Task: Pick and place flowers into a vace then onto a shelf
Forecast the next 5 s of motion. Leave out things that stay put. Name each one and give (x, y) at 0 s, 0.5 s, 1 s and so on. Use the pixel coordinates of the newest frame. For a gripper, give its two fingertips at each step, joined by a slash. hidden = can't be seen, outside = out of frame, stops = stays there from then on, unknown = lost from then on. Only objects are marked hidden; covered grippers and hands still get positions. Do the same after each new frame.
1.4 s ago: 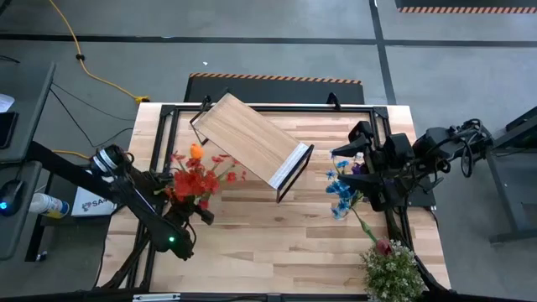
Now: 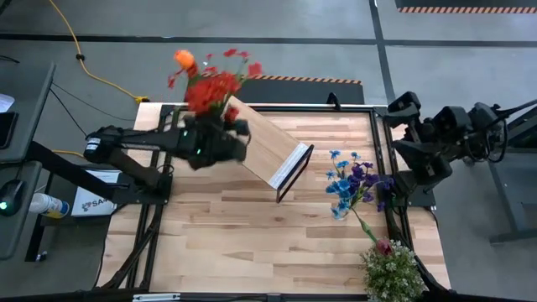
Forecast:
robot's left gripper: (216, 103)/(228, 104) (230, 88)/(242, 89) (220, 101)/(232, 100) (218, 103)/(229, 102) (216, 106)/(235, 105) (216, 109)/(235, 109) (217, 125)/(237, 129) (218, 159)/(236, 169) (233, 194)/(246, 210) (240, 202)/(251, 220) (243, 204)/(254, 220)
robot's right gripper: (394, 142)/(384, 118) (391, 144)/(382, 119) (389, 145)/(380, 121) (383, 140)/(376, 116) (383, 140)/(376, 116) (382, 140)/(376, 116) (383, 141)/(376, 117) (372, 129)/(372, 109) (386, 112)/(390, 97) (386, 141)/(388, 129) (399, 151)/(400, 139)

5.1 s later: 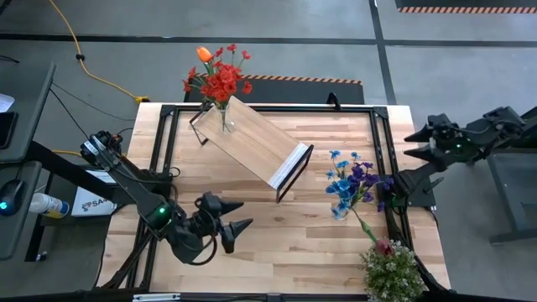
robot's left gripper: (245, 203)/(255, 220) (249, 203)/(258, 217) (251, 205)/(259, 221) (251, 206)/(259, 222) (251, 204)/(259, 221) (257, 198)/(266, 212) (257, 195)/(266, 209) (257, 194)/(266, 208) (256, 192)/(265, 205) stops
robot's right gripper: (402, 152)/(402, 140) (402, 184)/(399, 173) (393, 191)/(390, 181) (400, 191)/(394, 180) (435, 156)/(430, 142) (449, 161)/(441, 144) (492, 143)/(481, 126) (529, 120)/(516, 104) outside/(526, 90) (526, 114)/(511, 99) (483, 137)/(470, 122)

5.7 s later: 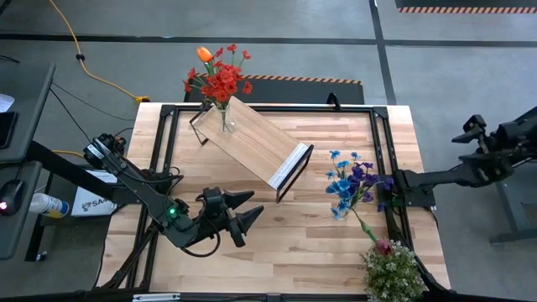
robot's left gripper: (255, 191)/(265, 206) (255, 191)/(265, 206) (257, 194)/(267, 211) (259, 197)/(268, 215) stops
robot's right gripper: (460, 156)/(452, 140) (442, 162)/(435, 147) (419, 167)/(413, 153) (398, 172)/(393, 160) (406, 167)/(404, 160) (402, 179)/(401, 171) (404, 196)/(399, 186) (411, 198)/(401, 188) (417, 181)/(404, 172) (416, 182)/(400, 174) (404, 177)/(390, 167)

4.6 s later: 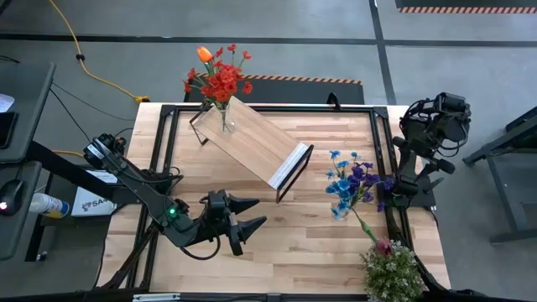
robot's left gripper: (261, 200)/(268, 218) (261, 200)/(268, 218) (260, 199)/(268, 217) (260, 199)/(268, 217) (260, 199)/(268, 217) (260, 199)/(268, 218) (261, 201)/(268, 220) (261, 203)/(269, 222) (262, 203)/(269, 224) (264, 210)/(269, 231) (264, 210)/(269, 231)
robot's right gripper: (415, 183)/(399, 174) (406, 180)/(392, 170) (406, 195)/(391, 185) (401, 192)/(387, 183) (400, 208)/(387, 199) (386, 201)/(375, 192) (383, 208)/(375, 202) (387, 219)/(379, 212) (365, 221)/(361, 214) (358, 211)/(357, 203) (357, 211)/(354, 200)

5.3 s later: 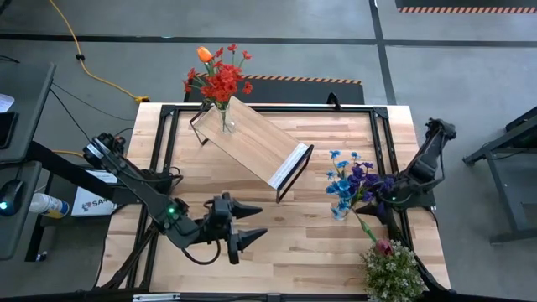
glass vase with blue and purple flowers: (355, 194) (353, 191) (352, 190) (352, 190) (351, 190) (351, 190) (350, 190) (349, 187) (347, 184) (345, 180) (349, 173)
robot's right gripper: (354, 212)/(352, 200) (346, 211)/(345, 200) (343, 208)/(343, 197) (344, 211)/(342, 199) (344, 211)/(342, 199) (343, 211)/(341, 199) (340, 209)/(339, 196) (338, 206)/(338, 193) (336, 203)/(336, 190) stops

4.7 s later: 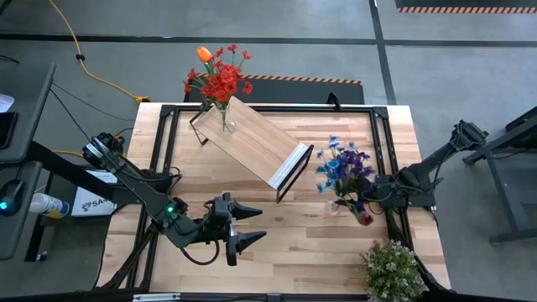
glass vase with blue and purple flowers: (345, 178) (352, 169) (338, 147) (318, 120) (301, 121) (284, 122) (273, 123) stops
robot's left gripper: (264, 211)/(268, 233) (264, 212)/(268, 234) (264, 212)/(268, 235) (265, 219)/(267, 242) (264, 220)/(267, 244) (264, 221)/(267, 244) (264, 221)/(267, 244) (265, 226)/(266, 249) (265, 226)/(266, 249) (265, 226)/(266, 249) (259, 226)/(259, 249)
robot's right gripper: (334, 202)/(334, 193) (332, 197)/(332, 188) (331, 178)/(332, 167) (305, 152)/(304, 142) (277, 145)/(276, 135) (272, 150)/(271, 140) (273, 151)/(272, 141) (271, 154)/(271, 144) (273, 154)/(272, 141) (285, 153)/(284, 139) (309, 155)/(308, 142)

